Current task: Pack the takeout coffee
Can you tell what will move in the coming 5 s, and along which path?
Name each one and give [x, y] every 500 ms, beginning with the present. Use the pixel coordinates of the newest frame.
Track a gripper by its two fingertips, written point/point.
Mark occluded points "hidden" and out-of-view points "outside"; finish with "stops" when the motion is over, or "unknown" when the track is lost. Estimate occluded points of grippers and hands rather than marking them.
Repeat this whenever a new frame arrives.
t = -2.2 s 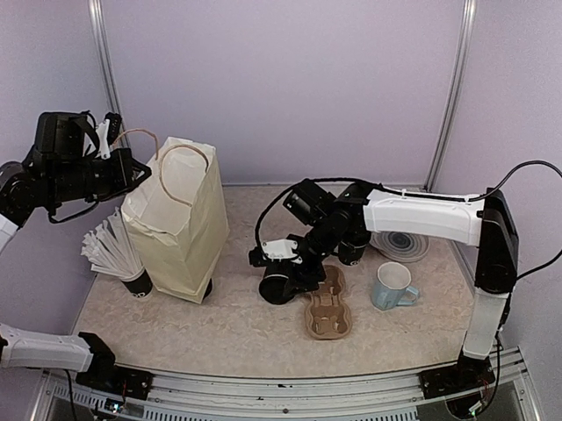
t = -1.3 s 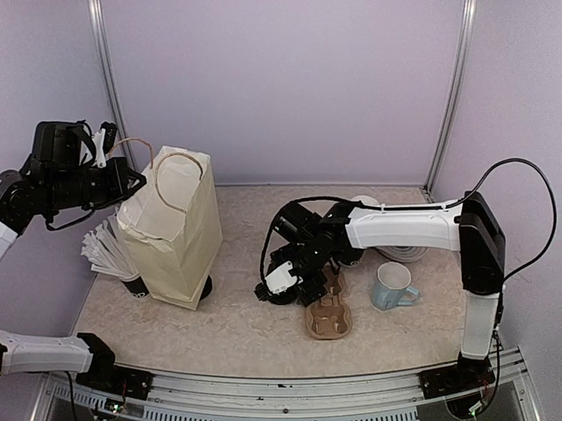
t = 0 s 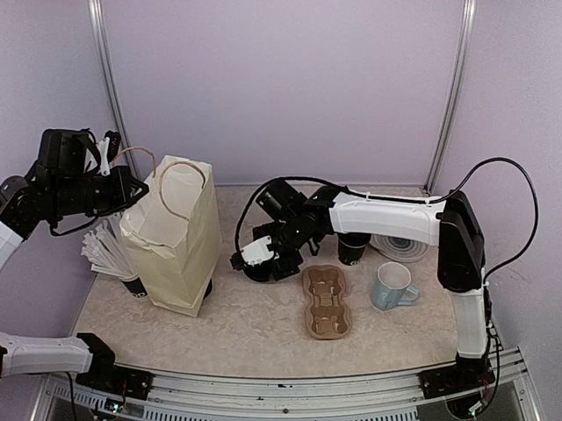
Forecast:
cream paper bag: [173, 236] [174, 236] [175, 237] [188, 246] [202, 255] [212, 262] [219, 265] [223, 270] [222, 273] stops
brown cardboard cup carrier: [327, 302] [327, 302] [327, 302] [327, 302] [327, 302] [327, 302] [338, 299] [341, 290] [337, 291] [336, 291] [336, 296]
black lidded coffee cup: [261, 262] [275, 235] [300, 221] [300, 223] stops
robot's left gripper: [146, 189]/[146, 189] [146, 189]/[147, 189] [148, 189]/[148, 189] [149, 191]/[150, 191] [174, 199]/[175, 199] [194, 210]/[195, 210] [202, 214]/[203, 214] [207, 218]/[208, 218] [206, 222]/[206, 222] stops
robot's right gripper: [272, 277]/[259, 246] [284, 229]/[286, 209] [300, 213]/[308, 206] [299, 214]/[309, 207] [328, 190]/[337, 174] [321, 292]/[321, 292] [346, 329]/[346, 328] [359, 310]/[359, 310] [344, 290]/[344, 281] [336, 287]/[340, 272] [334, 292]/[339, 278]

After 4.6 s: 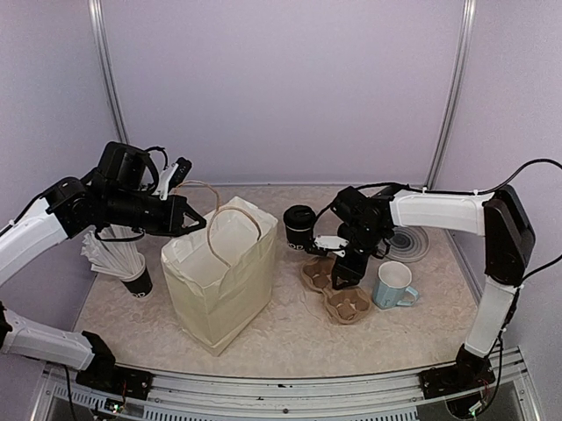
cream paper bag: [220, 275] [218, 275] [217, 276] [217, 276] [217, 276] [216, 276] [216, 276] [216, 276] [216, 275] [216, 275] [234, 273]
brown cardboard cup carrier: [336, 290] [336, 298] [335, 307] [335, 310] [335, 310] [334, 308] [335, 303] [333, 291] [324, 261] [315, 230] [296, 184]
robot's left gripper: [204, 224]/[205, 224] [204, 226]/[204, 226] [203, 226]/[203, 226] [203, 226]/[203, 226] [203, 226]/[203, 226] [203, 226]/[204, 226] [204, 227]/[204, 227] [204, 226]/[205, 226] [194, 229]/[206, 229] [183, 231]/[197, 231] [214, 234]/[215, 234]
robot's right gripper: [335, 288]/[340, 274] [332, 292]/[337, 278] [328, 310]/[328, 295] [331, 308]/[332, 290] [334, 312]/[336, 295] [335, 311]/[336, 300] [340, 304]/[339, 293] [337, 309]/[337, 297] [332, 300]/[332, 292] [324, 259]/[323, 249] [311, 194]/[308, 181]

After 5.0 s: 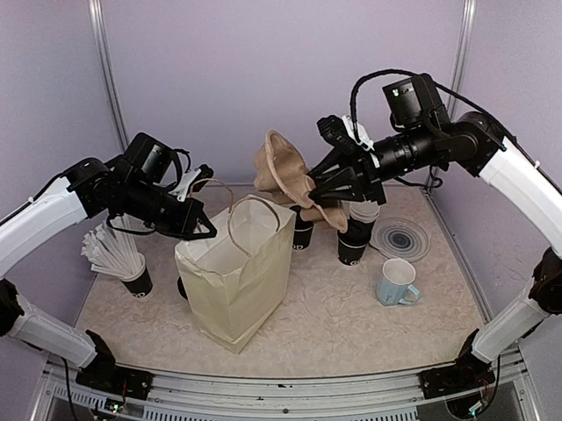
cream paper bag: [235, 273] [282, 292] [291, 288] [287, 284] [285, 282] [285, 282] [285, 282] [286, 282] [290, 282] stops
brown cardboard cup carrier: [295, 182] [286, 178] [279, 218] [276, 217] [276, 213] [278, 203] [283, 219] [283, 254] [285, 268] [287, 281] [285, 284]
robot's left gripper: [214, 234]/[215, 234] [265, 247]/[266, 247] [271, 232]/[281, 243] [224, 186]/[242, 195] [226, 221]/[236, 247] [272, 241]/[285, 269] [282, 257]/[292, 287] [249, 214]/[265, 262] [170, 187]/[188, 214] [158, 193]/[178, 216] [158, 201]/[179, 222]
robot's right gripper: [311, 194]/[308, 181] [303, 189]/[298, 176] [296, 228]/[290, 217] [292, 233]/[286, 221] [291, 219]/[286, 208] [293, 212]/[289, 202] [295, 223]/[291, 213] [295, 259]/[291, 249] [297, 279]/[293, 270] [297, 290]/[293, 281] [297, 289]/[292, 278]

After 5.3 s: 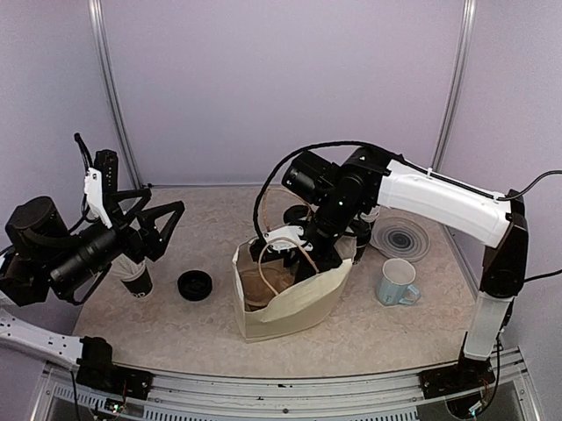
cream paper bag: [291, 284] [286, 284] [286, 282] [286, 279] [302, 322] [282, 298] [262, 278] stops
brown cardboard cup carrier: [282, 283] hidden hidden [288, 285] [299, 309] [298, 303] hidden hidden hidden hidden hidden
robot's left gripper: [152, 193]/[184, 205] [218, 190]/[248, 203] [272, 193]/[278, 198] [306, 212]/[306, 213] [313, 283]/[313, 284] [279, 203]/[279, 203] [274, 191]/[275, 192] [255, 183]/[274, 191] [240, 181]/[261, 189] [239, 185]/[260, 193] [238, 187]/[260, 195]
robot's right gripper: [296, 287]/[287, 267] [295, 274]/[284, 249] [300, 252]/[290, 224] [366, 188]/[364, 162] [362, 207]/[362, 185] [356, 215]/[358, 196] [359, 228]/[363, 202] [366, 228]/[371, 209] [356, 232]/[360, 211] [352, 239]/[355, 218] [352, 241]/[354, 221]

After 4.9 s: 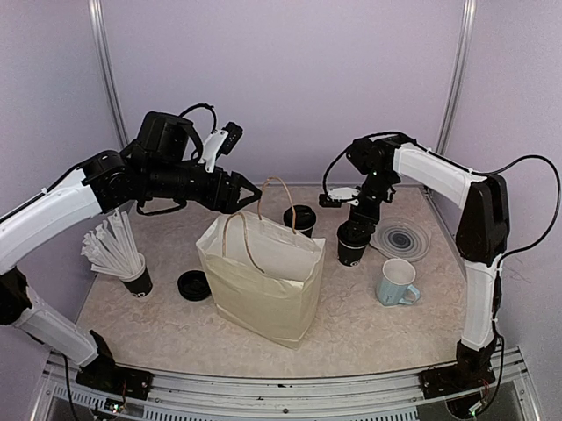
cream paper bag: [262, 277] [262, 277] [262, 277] [263, 277] [264, 267] [265, 258] [265, 262] [262, 269] [268, 279] [271, 286] [270, 287]
black lidded coffee cup: [353, 243] [353, 236] [353, 221] [340, 178] [329, 182] [316, 190] [293, 222] [286, 248] [290, 272] [287, 276] [284, 279]
robot's left gripper: [238, 186]/[260, 195] [237, 189]/[259, 197] [256, 188]/[272, 203] [277, 201]/[277, 201] [259, 187]/[260, 187] [260, 185]/[260, 185] [265, 194]/[266, 194] [242, 196]/[263, 192] [203, 171]/[226, 166] [219, 218]/[241, 218] [225, 229]/[247, 230]
robot's right gripper: [351, 241]/[354, 221] [352, 242]/[354, 223] [355, 226]/[357, 205] [358, 183]/[357, 157] [367, 162]/[362, 131] [349, 190]/[338, 153] [308, 228]/[298, 193] [294, 252]/[283, 216] [308, 290]/[292, 256] [303, 280]/[288, 244] [296, 291]/[280, 258]

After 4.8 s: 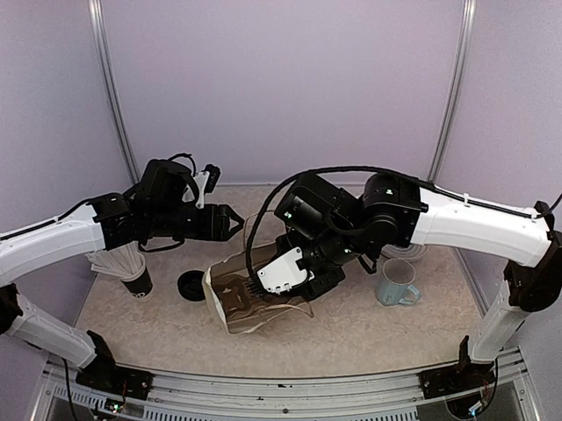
cream paper bag: [270, 285] [270, 289] [270, 292] [270, 291] [270, 291] [270, 290] [280, 286] [290, 288] [287, 286] [284, 281] [290, 282]
brown cardboard cup carrier: [260, 294] [262, 292] [266, 291] [268, 291] [270, 292] [271, 292] [277, 302] [282, 311] hidden hidden hidden
black lidded coffee cup: [285, 279] [282, 280] [279, 281] [277, 282] [275, 282] [273, 282] [284, 288] [292, 295] hidden hidden hidden
robot's left gripper: [221, 224]/[243, 224] [234, 244]/[256, 246] [244, 254]/[264, 258] [246, 255]/[266, 259] [248, 256]/[266, 260] [249, 256]/[267, 260] [261, 261]/[277, 265] [285, 270]/[301, 275] [241, 226]/[260, 227] [233, 221]/[253, 221] [228, 215]/[248, 215]
robot's right gripper: [297, 289]/[281, 256] [302, 300]/[285, 269] [295, 296]/[279, 265] [293, 297]/[277, 269] [292, 290]/[277, 262] [290, 290]/[275, 264] [296, 291]/[279, 265] [312, 305]/[293, 280] [313, 300]/[297, 277] [311, 303]/[296, 279] [307, 294]/[287, 258]

